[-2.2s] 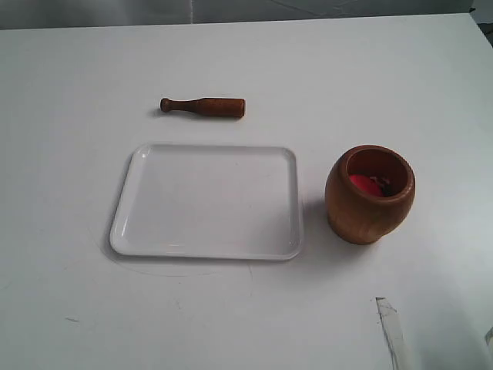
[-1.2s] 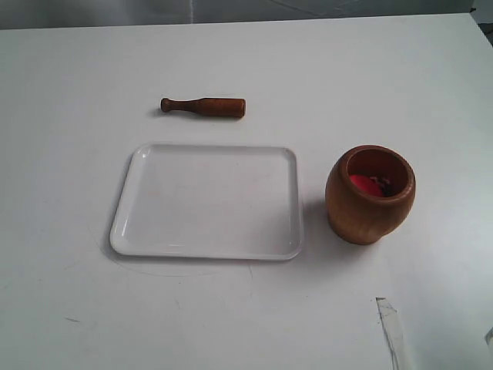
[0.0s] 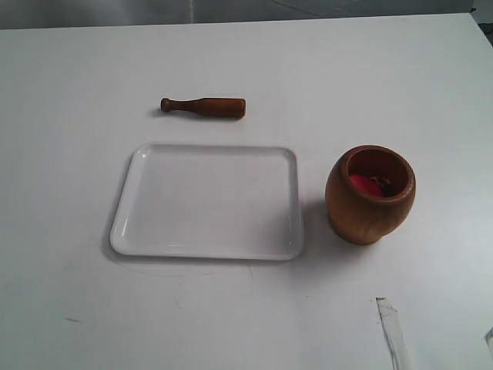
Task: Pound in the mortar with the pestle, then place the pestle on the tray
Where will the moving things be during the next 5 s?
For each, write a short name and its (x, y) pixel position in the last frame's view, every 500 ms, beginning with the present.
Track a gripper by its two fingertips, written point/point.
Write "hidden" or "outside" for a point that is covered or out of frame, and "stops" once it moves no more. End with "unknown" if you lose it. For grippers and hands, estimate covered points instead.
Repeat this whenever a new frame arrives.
brown wooden pestle: (206, 107) (206, 107) (206, 107) (208, 105) (210, 98) (213, 91) (206, 22) (271, 15) (362, 35) (405, 73) (382, 109)
robot's right gripper: outside (197, 28)/(197, 28) (183, 95)/(192, 74) (171, 117)/(181, 88) (176, 122)/(182, 107) (190, 109)/(194, 98) outside outside outside (413, 44)/(435, 35) (367, 75)/(386, 67)

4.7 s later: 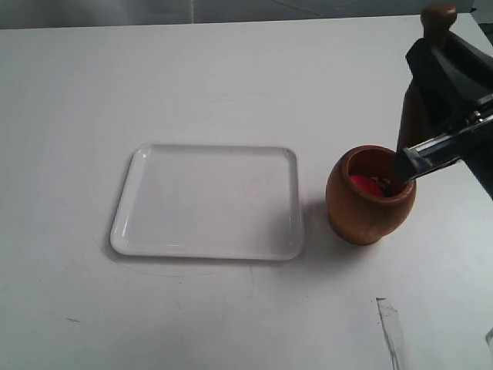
brown wooden pestle: (420, 92) (380, 105) (376, 107) (369, 143) (381, 110) (376, 116) (400, 89) (406, 85) (381, 128) (314, 96) (229, 141)
robot's right gripper: (418, 45)/(440, 37) (345, 106)/(362, 99) (379, 29)/(401, 20) (352, 119)/(370, 111) (354, 92)/(373, 84) (368, 63)/(388, 55) (351, 112)/(369, 103) (429, 11)/(454, 1) (340, 129)/(357, 120) outside (181, 128)/(193, 118)

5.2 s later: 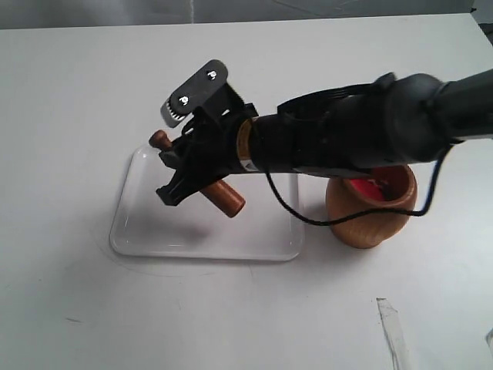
brown wooden pestle: (201, 177) (223, 196) (229, 202) stops
robot's right gripper: (164, 156)/(175, 146) (185, 182)/(196, 172) (191, 191)/(209, 174) (188, 73)/(191, 71) (321, 34)/(321, 34) (423, 146)/(423, 146) (478, 141)/(478, 141) outside outside outside outside

